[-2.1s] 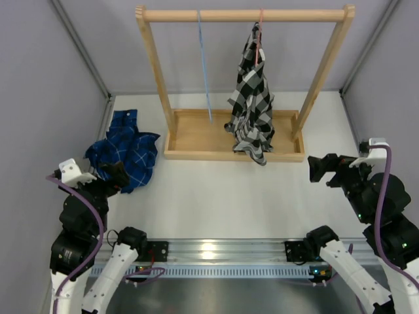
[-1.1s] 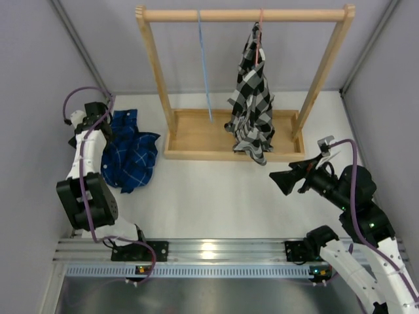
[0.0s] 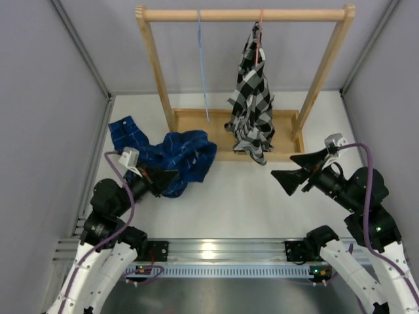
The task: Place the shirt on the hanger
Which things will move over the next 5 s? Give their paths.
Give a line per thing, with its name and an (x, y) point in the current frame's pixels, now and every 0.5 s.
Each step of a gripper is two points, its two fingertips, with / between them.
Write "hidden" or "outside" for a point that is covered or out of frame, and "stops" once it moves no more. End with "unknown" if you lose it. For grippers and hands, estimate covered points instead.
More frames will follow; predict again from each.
blue plaid shirt: (165, 157) (166, 166) (165, 166) (167, 169) (191, 181) (209, 204) (213, 206) stops
robot's left gripper: (177, 170)/(177, 170) (186, 193)/(186, 193) (182, 189)/(182, 189) (161, 180)/(161, 180) (151, 155)/(152, 155) (186, 192)/(195, 192) (183, 155)/(199, 159) (212, 185)/(223, 193) (217, 187)/(227, 198) (215, 181)/(223, 189) (221, 187)/(221, 187)
robot's right gripper: (272, 170)/(290, 156) (234, 196)/(245, 187) (205, 180)/(222, 173) (200, 169)/(200, 168) (216, 147)/(217, 147) (243, 180)/(244, 180) (247, 176)/(247, 175) (256, 178)/(257, 178) (259, 180)/(259, 180) (259, 180)/(260, 180) (263, 176)/(263, 176)

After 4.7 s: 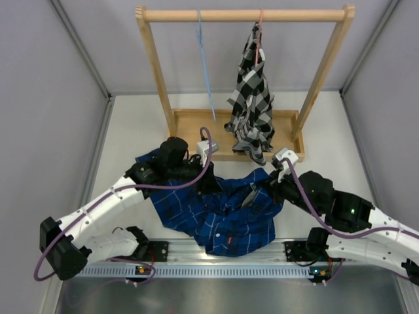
blue plaid shirt: (213, 206) (216, 202) (218, 200) (219, 200) (219, 200) (221, 196) (219, 199) (217, 199) (214, 178) (214, 189) (215, 196)
robot's left gripper: (219, 187)/(222, 190) (221, 176)/(221, 176) (228, 180)/(236, 187) (215, 182)/(225, 190) (220, 192)/(225, 196) (215, 186)/(218, 188) (207, 178)/(225, 192) (229, 189)/(231, 192) (200, 137)/(200, 138) (189, 178)/(189, 178) (194, 179)/(195, 179)
robot's right gripper: (260, 180)/(260, 180) (267, 170)/(267, 169) (272, 164)/(272, 164) (271, 164)/(272, 164) (268, 166)/(269, 166) (280, 158)/(281, 158) (277, 162)/(277, 162) (268, 168)/(268, 168) (249, 149)/(250, 148) (245, 163)/(255, 154) (212, 101)/(224, 93)

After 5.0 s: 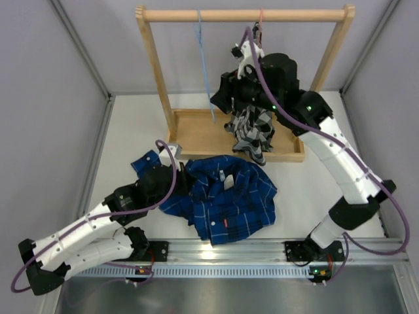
blue plaid shirt: (215, 196) (215, 196) (215, 196) (215, 196) (215, 196) (212, 192) (207, 187) (207, 189) (200, 187) (195, 191) (197, 194)
light blue wire hanger: (205, 68) (208, 67) (204, 64) (201, 59) (198, 60) (216, 106) (242, 169) (233, 178) (218, 181) (207, 187) (210, 179)
robot's left gripper: (194, 178)/(194, 178) (193, 178)/(193, 178) (195, 179)/(195, 179) (196, 179)/(196, 179) (194, 177)/(194, 177) (192, 168)/(193, 168) (183, 157)/(183, 157) (201, 162)/(201, 162) (200, 148)/(200, 148) (195, 165)/(195, 165) (203, 171)/(203, 171)
robot's right gripper: (210, 100)/(222, 93) (209, 95)/(214, 92) (215, 94)/(217, 93) (212, 86)/(212, 85) (209, 82)/(209, 82) (248, 137)/(249, 136) (275, 201)/(275, 200) (262, 205)/(262, 205) (239, 191)/(240, 191) (236, 205)/(236, 204) (238, 195)/(238, 194)

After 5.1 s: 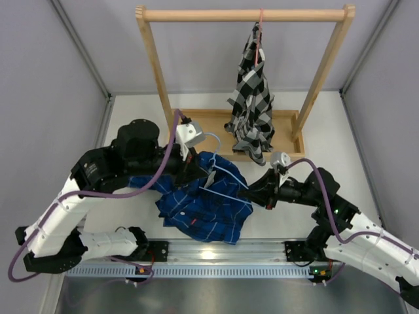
blue plaid shirt: (198, 194) (200, 187) (207, 180) (209, 190) (208, 200) (208, 204) (208, 205) (206, 206) (206, 203) (206, 197) (205, 193)
light blue wire hanger: (210, 177) (219, 164) (230, 166) (236, 174) (235, 191) (234, 200) (231, 200) (231, 196) (224, 179) (222, 166) (227, 164)
robot's left gripper: (207, 174)/(207, 175) (209, 153)/(229, 180) (177, 135)/(199, 163) (219, 146)/(229, 180) (233, 161)/(232, 188) (232, 175)/(228, 194) (228, 194)/(228, 195) (223, 190)/(223, 191) (219, 176)/(219, 177) (220, 161)/(220, 162) (220, 162)/(220, 162)
robot's right gripper: (238, 192)/(238, 192) (243, 184)/(244, 183) (255, 184)/(255, 183) (263, 196)/(263, 196) (262, 207)/(262, 207) (261, 213)/(261, 213) (258, 214)/(258, 213) (259, 218)/(262, 186) (278, 189)/(290, 170) (250, 190)/(257, 183) (240, 195)/(241, 193)

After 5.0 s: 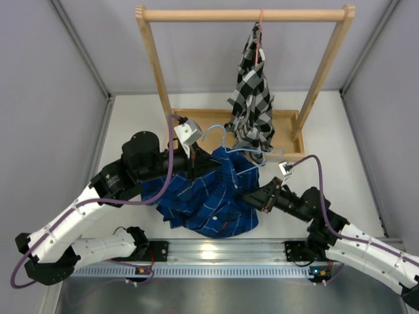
blue plaid shirt: (205, 192) (205, 190) (204, 191) (205, 191) (203, 189) (197, 190) (190, 193) (193, 191) (188, 185) (192, 183) (201, 214)
light blue wire hanger: (228, 164) (221, 166) (211, 174) (210, 178) (204, 176) (195, 174) (190, 176) (194, 175) (189, 163) (196, 162) (212, 207)
robot's left gripper: (220, 162)/(220, 162) (212, 163)/(212, 163) (196, 175)/(197, 176) (194, 180)/(194, 180) (191, 177)/(192, 178) (176, 169)/(176, 170) (182, 178)/(182, 178) (188, 177)/(188, 177) (181, 156)/(182, 156) (190, 158)/(191, 158) (207, 202)/(206, 202)
robot's right gripper: (240, 195)/(241, 194) (258, 174)/(259, 174) (268, 160)/(268, 160) (271, 157)/(271, 157) (267, 155)/(268, 155) (251, 149)/(252, 148) (238, 155)/(239, 154) (225, 155)/(225, 155) (222, 181)/(222, 181) (225, 198)/(231, 189) (269, 203)/(270, 181)

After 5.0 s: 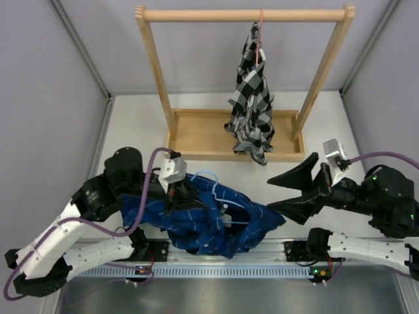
blue plaid shirt: (202, 217) (207, 226) (209, 223) (212, 216) (228, 211) (229, 210) (218, 202) (207, 182) (204, 175) (207, 192) (215, 203)
light blue wire hanger: (213, 211) (226, 226) (230, 222) (239, 212) (255, 203) (255, 205) (251, 200) (245, 187) (234, 171) (229, 176) (239, 181)
robot's left gripper: (209, 204)/(209, 204) (220, 216)/(220, 216) (221, 212)/(221, 212) (189, 161)/(200, 190) (163, 169)/(182, 184) (182, 168)/(184, 169) (157, 155)/(157, 155) (140, 99)/(140, 99) (103, 98)/(103, 98) (114, 147)/(131, 150) (168, 149)/(198, 165)
robot's right gripper: (266, 203)/(267, 181) (231, 207)/(230, 194) (219, 199)/(219, 196) (232, 180)/(232, 179) (254, 165)/(254, 164) (247, 171)/(247, 170) (260, 172)/(260, 171) (277, 159)/(277, 158) (244, 138)/(244, 137) (225, 159)/(225, 158) (235, 157)/(236, 156)

